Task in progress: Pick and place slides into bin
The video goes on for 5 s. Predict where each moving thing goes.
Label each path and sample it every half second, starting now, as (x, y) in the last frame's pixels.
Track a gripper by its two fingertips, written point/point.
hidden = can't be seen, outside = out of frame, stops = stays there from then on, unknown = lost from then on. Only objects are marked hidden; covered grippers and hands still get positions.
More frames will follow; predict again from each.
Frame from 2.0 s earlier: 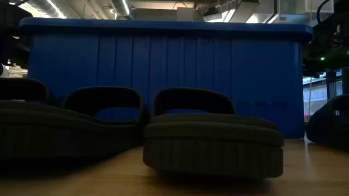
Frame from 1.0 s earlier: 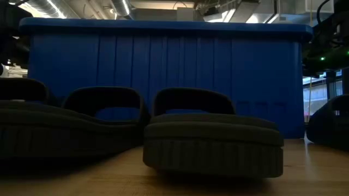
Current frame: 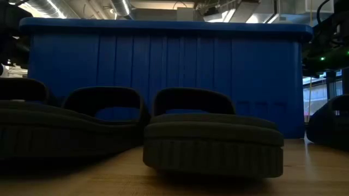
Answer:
right gripper: (267, 68)/(259, 68) (267, 68)/(259, 68) (267, 68)/(259, 68) (269, 67)/(261, 67) (274, 63)/(264, 63) (283, 46)/(272, 46) (286, 30)/(275, 30) outside outside outside outside

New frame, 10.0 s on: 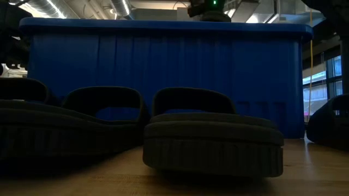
right gripper: (207, 57)/(217, 57) (204, 75)/(214, 75) (200, 93)/(210, 93) (199, 102)/(209, 102) (197, 102)/(210, 102) (192, 102)/(216, 102) (192, 99)/(216, 99) (192, 91)/(216, 91) (194, 79)/(218, 79) (202, 48)/(227, 48) outside

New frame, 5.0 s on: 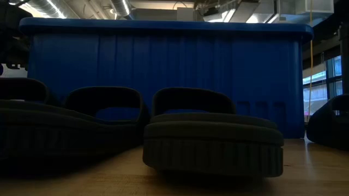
black slide sandal: (335, 124) (335, 124) (335, 124) (334, 124) (333, 121) (334, 115) (308, 64) (275, 2) (215, 8) hidden hidden
right gripper: outside outside outside outside outside outside outside outside outside (210, 54)/(220, 54) (205, 79)/(215, 79)

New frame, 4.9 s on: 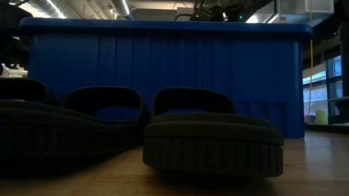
right gripper: (206, 75)/(216, 75) (202, 93)/(212, 93) (200, 99)/(210, 99) (200, 101)/(209, 101) (198, 101)/(211, 101) (196, 100)/(212, 100) (193, 98)/(214, 98) (191, 95)/(215, 95) (191, 93)/(215, 93) (190, 82)/(214, 82) (191, 58)/(215, 58)

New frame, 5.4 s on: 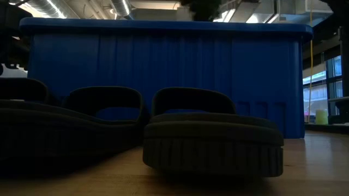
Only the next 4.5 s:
right gripper: (192, 35)/(216, 35) (218, 19)/(238, 24) (250, 35)/(266, 37) (268, 47)/(282, 47) stops
left gripper: (65, 61)/(74, 61) (69, 54)/(77, 54) (74, 21)/(82, 20) outside outside outside outside outside outside outside

